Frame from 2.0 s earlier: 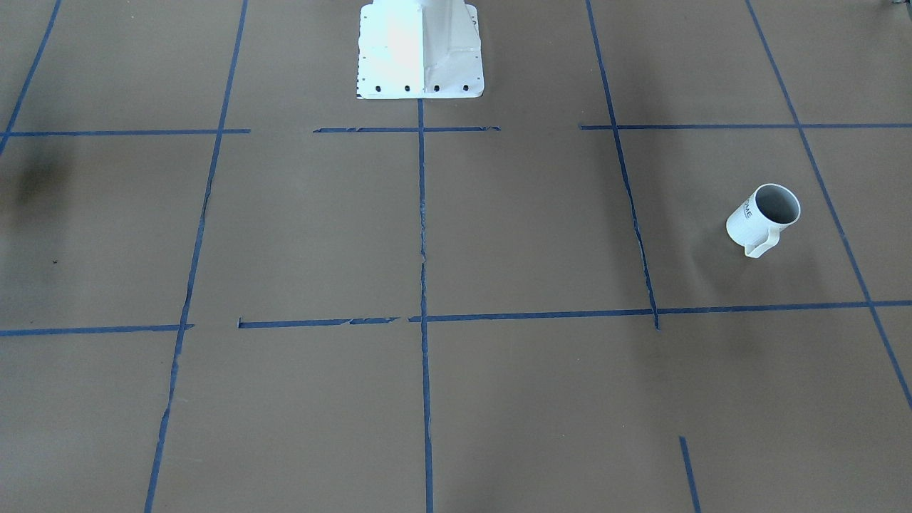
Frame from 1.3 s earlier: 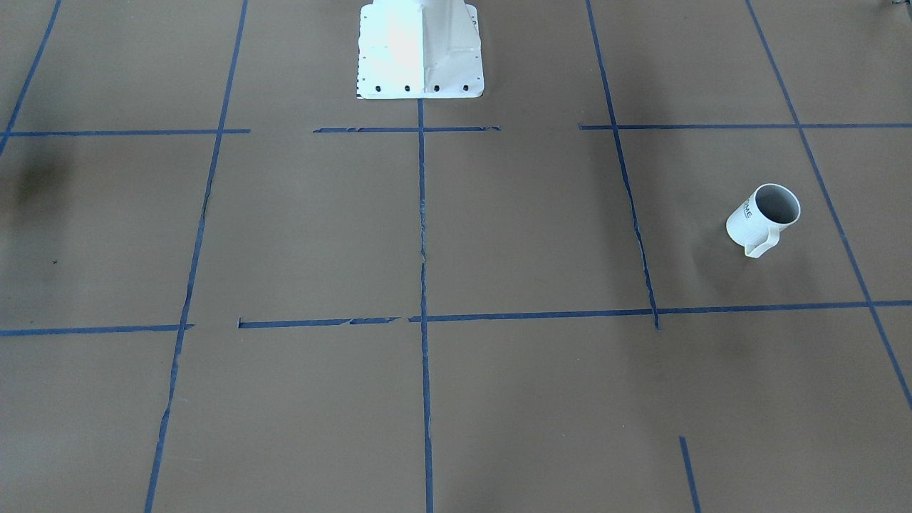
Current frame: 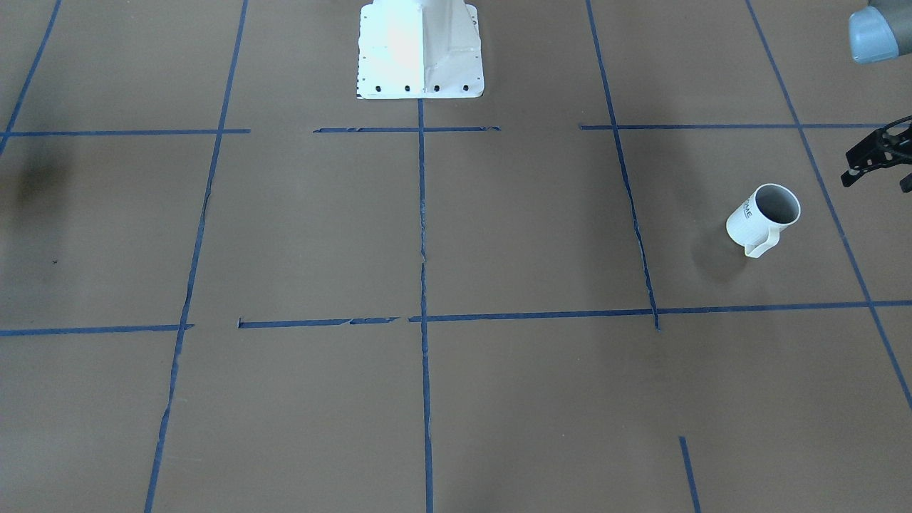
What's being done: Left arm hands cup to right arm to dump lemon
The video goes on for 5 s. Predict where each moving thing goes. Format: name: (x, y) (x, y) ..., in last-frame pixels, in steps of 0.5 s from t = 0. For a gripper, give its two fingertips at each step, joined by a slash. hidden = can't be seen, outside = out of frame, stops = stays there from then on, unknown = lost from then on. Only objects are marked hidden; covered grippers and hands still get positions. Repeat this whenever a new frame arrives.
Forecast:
white mug: (762, 219) (762, 219) (762, 219) (763, 220) (764, 222) (759, 233) (752, 245) (710, 252) (641, 254) (573, 256) (521, 244)
yellow-green lemon: hidden hidden hidden hidden hidden hidden hidden hidden hidden (549, 258) (512, 245)
robot's left gripper: (901, 188)/(847, 183) (854, 211)/(804, 207) (829, 213)/(782, 209) (815, 215)/(780, 212) (801, 216)/(786, 214) (794, 214)/(792, 214) (792, 230)/(790, 230) (750, 247)/(748, 248) (660, 250)/(659, 251) (595, 241)/(593, 242) (552, 227)/(550, 228)
robot's right gripper: outside outside outside outside outside outside outside (12, 242)/outside (135, 231)/(84, 281) (279, 205)/(235, 257) (377, 185)/(333, 232)

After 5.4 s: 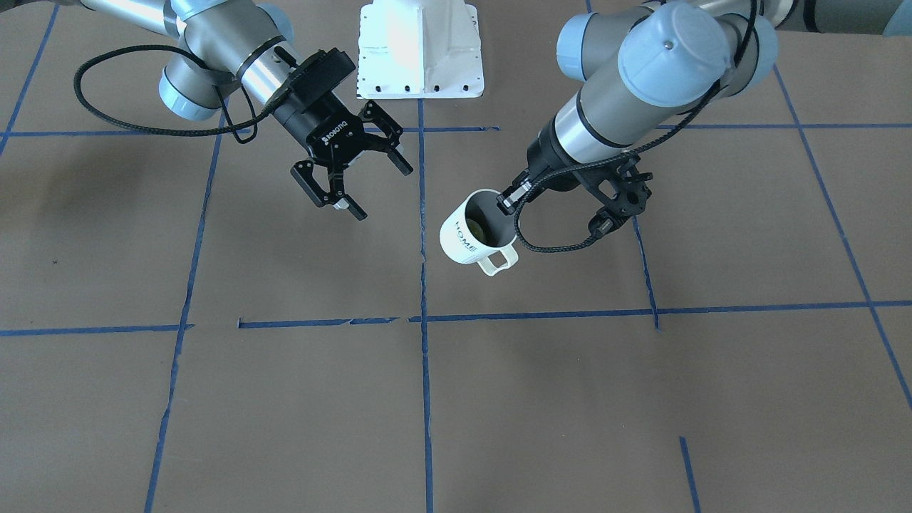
white mug: (479, 229) (441, 210) (425, 199) (414, 189) (410, 181) (404, 180) (397, 185) (352, 203) (215, 250) hidden hidden
yellow-green lemon: (470, 231) (433, 212) (417, 200) (405, 191) (402, 183) (397, 183) (390, 188) (348, 207) (221, 256) hidden hidden
robot's left gripper: (505, 209)/(503, 210) (465, 188)/(464, 189) (447, 176)/(445, 178) (440, 168)/(438, 169) (436, 158)/(434, 159) (436, 151)/(432, 154) (496, 136)/(454, 159) (601, 202)/(555, 216) (717, 239)/(664, 235) (794, 239)/(738, 234) (798, 235)/(743, 232)
robot's right gripper: (409, 175)/(366, 217) (424, 167)/(382, 207) (426, 166)/(384, 205) (426, 166)/(384, 205) (426, 166)/(384, 205) (427, 168)/(388, 204) (425, 169)/(387, 204) (392, 196)/(348, 229) (259, 250)/(199, 278) (104, 236)/(35, 258) outside

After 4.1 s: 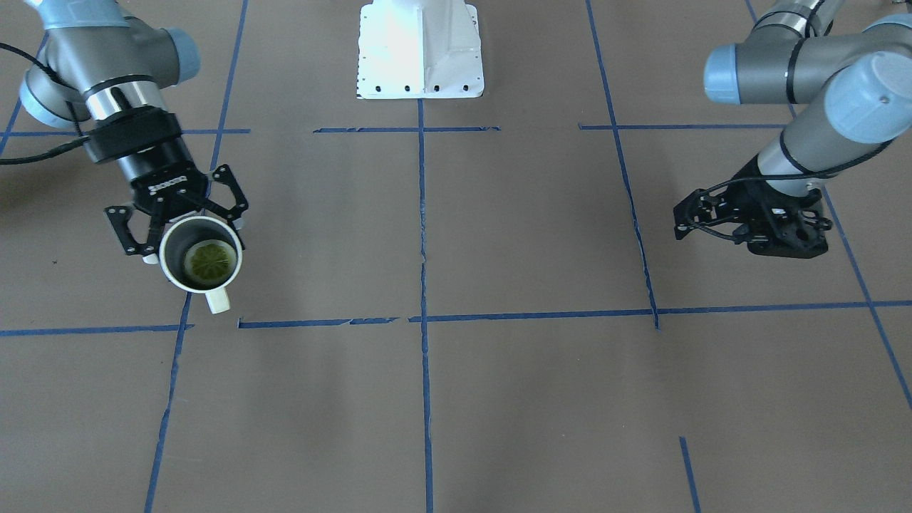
robot's left gripper: (729, 240)/(676, 236) (795, 239)/(740, 234) (798, 235)/(743, 232) (796, 235)/(740, 233) (795, 231)/(740, 230) (794, 230)/(739, 229) (794, 230)/(739, 229) (793, 230)/(738, 228) (793, 221)/(737, 219) stops
robot's right gripper: (242, 253)/(180, 280) (88, 230)/(20, 252) outside outside outside outside outside outside outside stops

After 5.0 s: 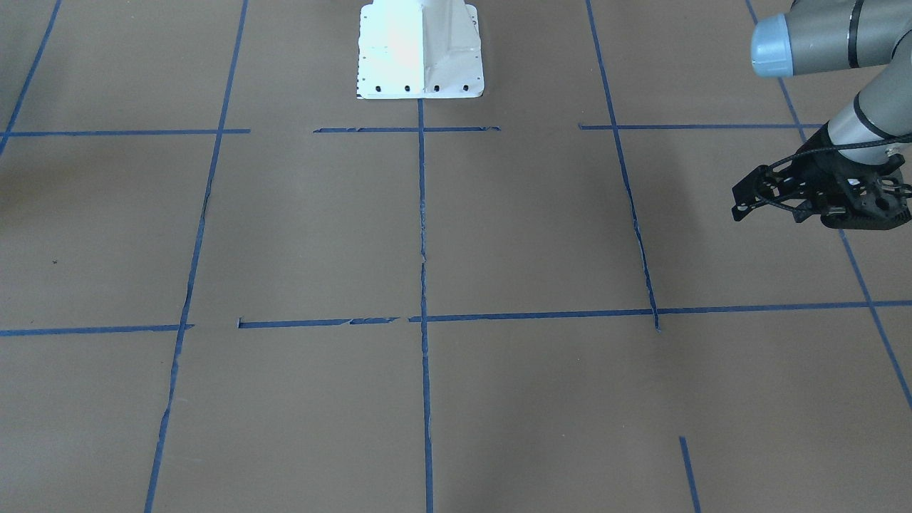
white mug: hidden hidden hidden hidden hidden hidden hidden hidden (363, 265) (385, 257) (421, 244)
robot's left gripper: (792, 219)/(736, 217) (792, 219)/(736, 218) (792, 220)/(736, 218) (791, 220)/(736, 219) (791, 220)/(736, 219) (789, 220)/(733, 218) (753, 222)/(698, 217) (715, 229)/(660, 222) (668, 234)/(612, 230) (596, 213)/(542, 216) (542, 208)/(492, 215)
robot's right gripper: outside outside outside outside outside outside (32, 235)/outside (195, 254)/(136, 287) (353, 265)/(303, 289) (416, 266)/(367, 285) (448, 246)/(401, 263)

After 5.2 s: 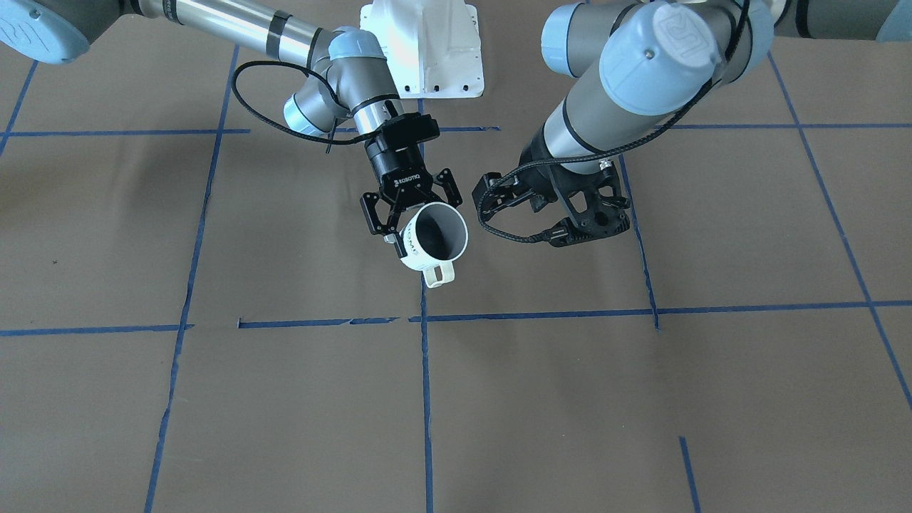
white mug: (433, 239) (439, 234) (446, 228) (449, 225) (449, 225) (449, 226) (449, 228) (470, 240) (541, 276) (612, 309) (674, 274)
robot's left gripper: (532, 208)/(485, 215) (517, 206)/(473, 215) (506, 212)/(464, 221) (496, 214)/(458, 223) (485, 214)/(460, 220) (481, 216)/(466, 220) (473, 217)/(471, 218) (478, 225)/(476, 226) (518, 275)/(515, 276) (645, 296)/(643, 296) (744, 258)/(742, 258)
robot's right gripper: (453, 241)/(406, 258) (458, 235)/(412, 252) (468, 227)/(422, 244) (469, 225)/(424, 242) (469, 225)/(424, 242) (469, 225)/(423, 242) (467, 224)/(416, 242) (466, 224)/(415, 242) (469, 219)/(419, 238) (466, 229)/(413, 249) (417, 298)/(359, 320)

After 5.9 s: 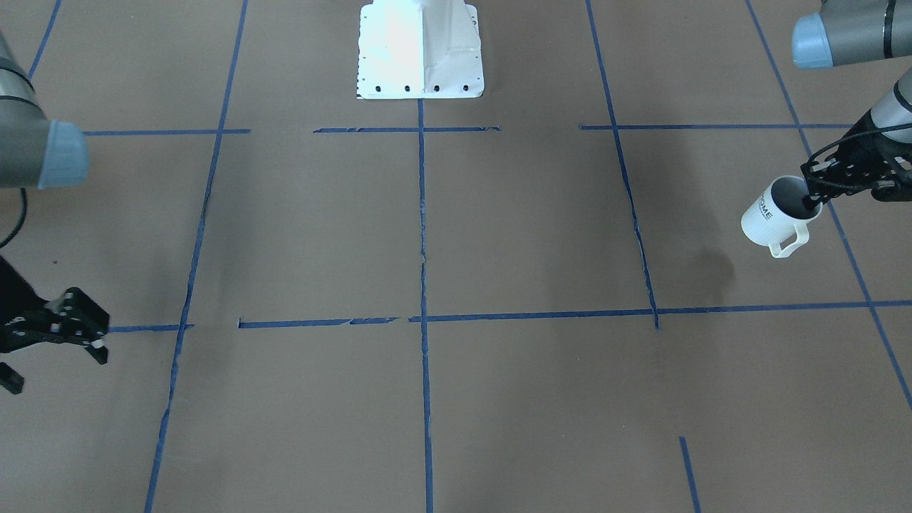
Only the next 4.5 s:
white mug: (781, 214) (773, 216) (765, 217) (757, 219) stops
robot's left gripper: (809, 207)/(807, 207) (804, 210)/(802, 210) (784, 214)/(782, 214) (785, 209)/(768, 208) (892, 195)/(838, 186) outside/(911, 153) outside stops
robot's right gripper: (109, 360)/(33, 387) (10, 325)/outside outside outside outside outside outside outside stops

